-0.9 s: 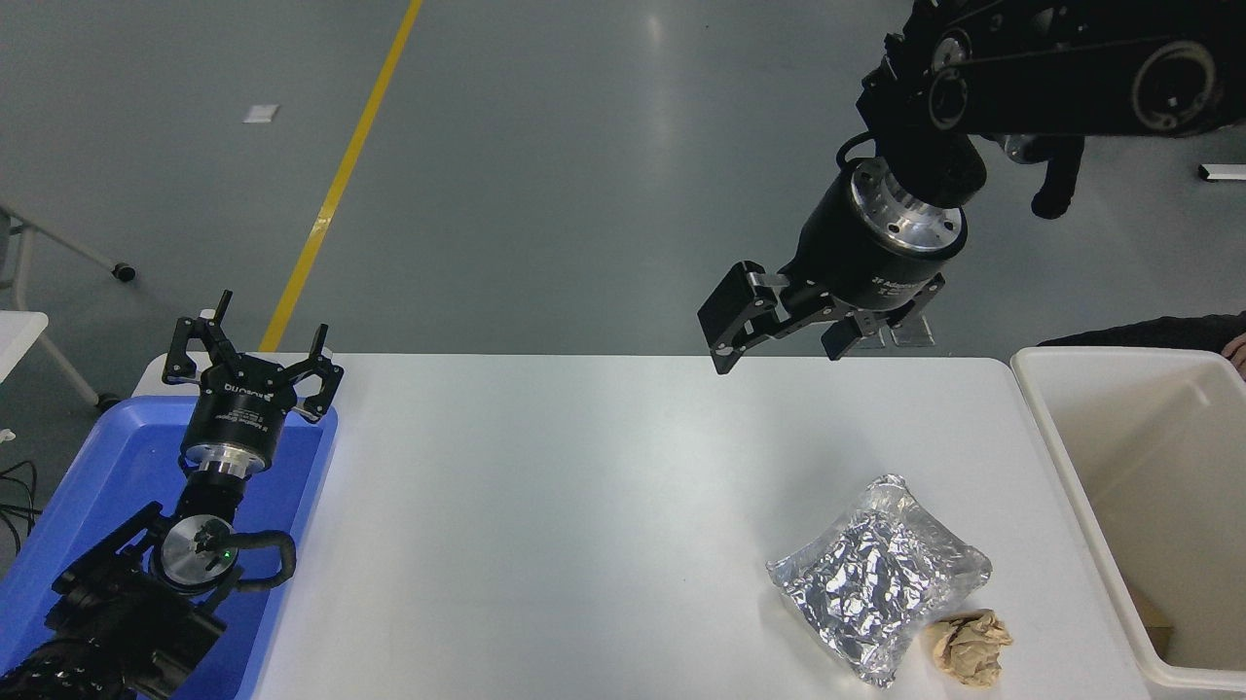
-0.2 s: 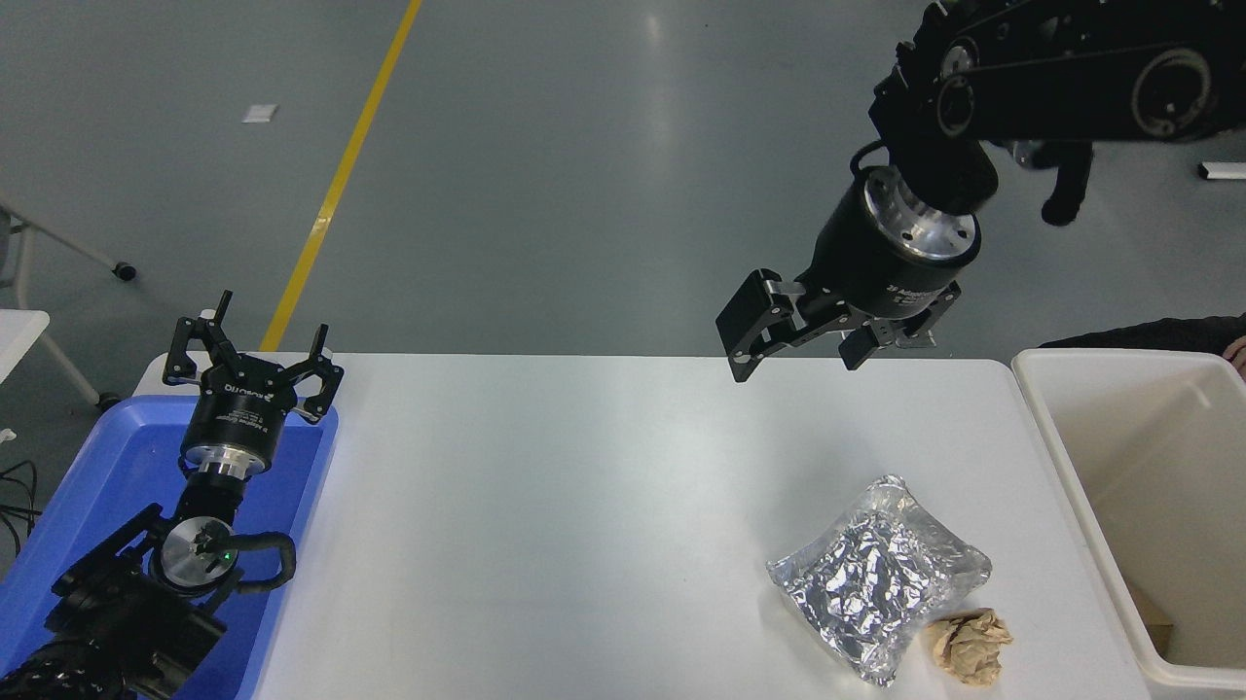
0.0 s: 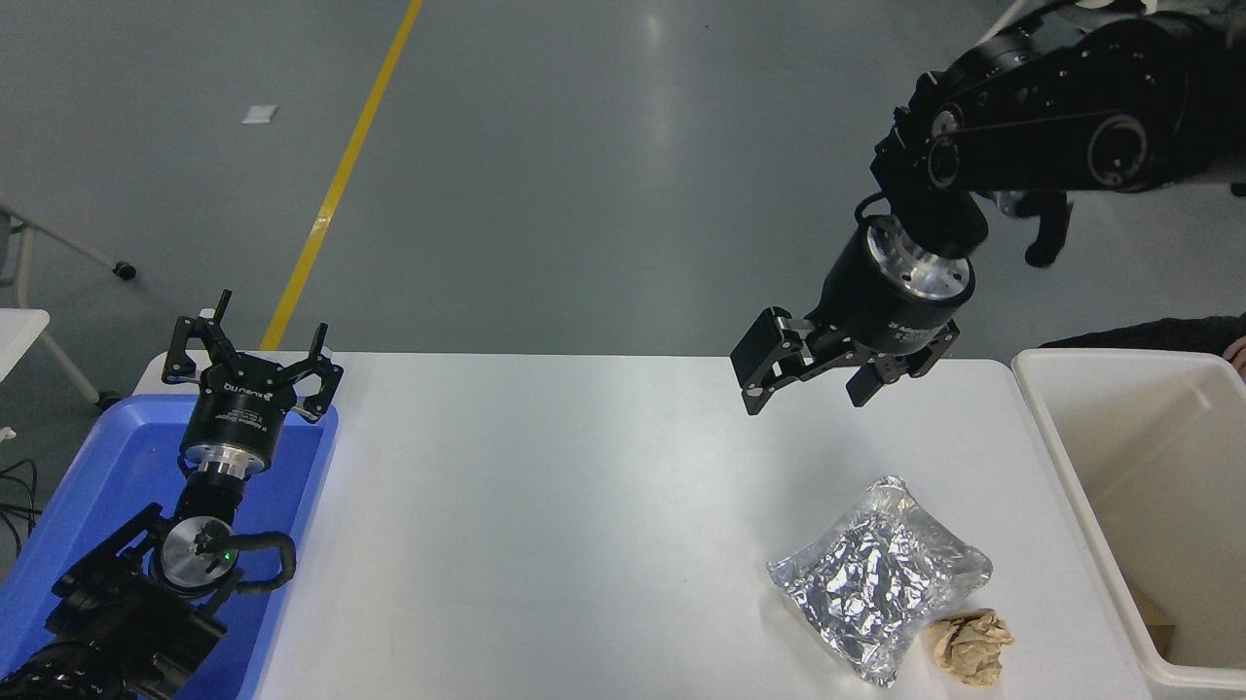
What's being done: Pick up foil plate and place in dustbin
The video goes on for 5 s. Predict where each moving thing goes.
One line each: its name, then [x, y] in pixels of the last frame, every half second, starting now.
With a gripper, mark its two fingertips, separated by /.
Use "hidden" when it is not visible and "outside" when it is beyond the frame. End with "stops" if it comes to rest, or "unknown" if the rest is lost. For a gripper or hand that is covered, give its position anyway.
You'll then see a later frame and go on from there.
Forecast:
crumpled silver foil tray: [878, 577] [878, 577] [878, 577] [868, 553] [871, 518] [917, 428] [954, 330] [1041, 305] [1188, 350] [1212, 404] [1183, 499]
robot's right gripper: [762, 402]/[859, 392] [871, 445]/[955, 442] [923, 517]/[998, 514] [943, 530]/[943, 530] [935, 517]/[935, 517] [1006, 416]/[1006, 416] [1065, 312]/[1065, 312] [1149, 292]/[1149, 292] outside outside outside

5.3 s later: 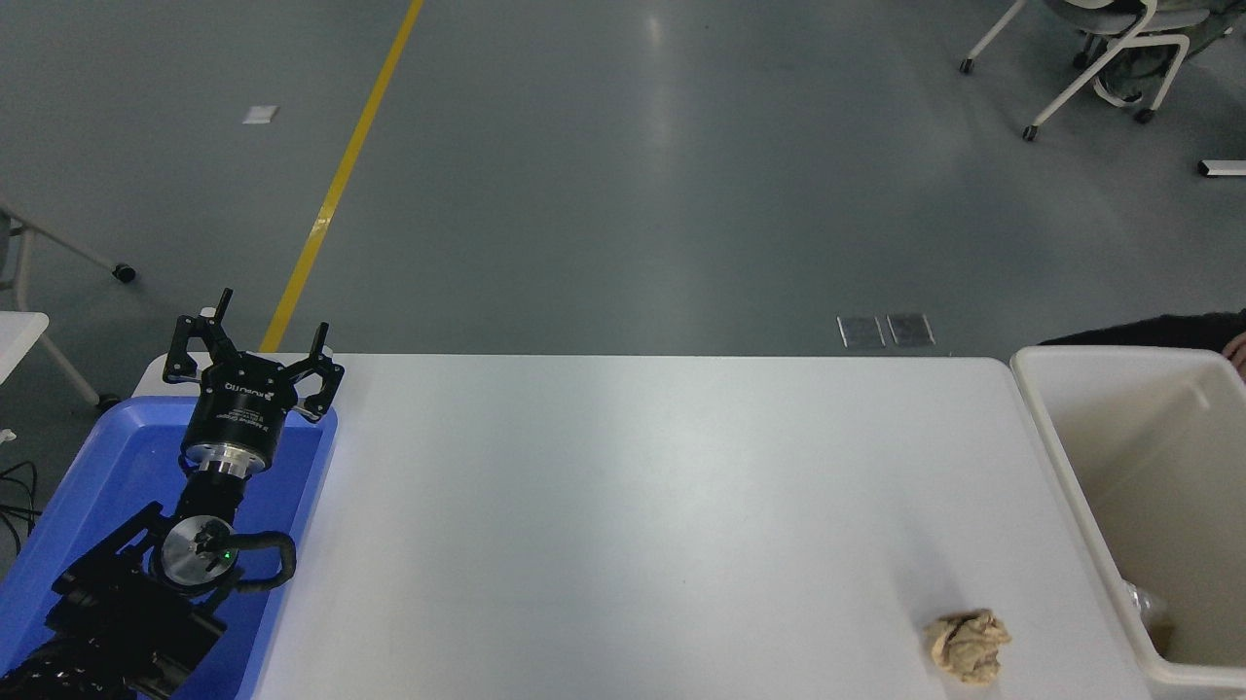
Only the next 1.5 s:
robot's right gripper: outside [1084, 308]/[1177, 331] [855, 311]/[952, 316] unknown

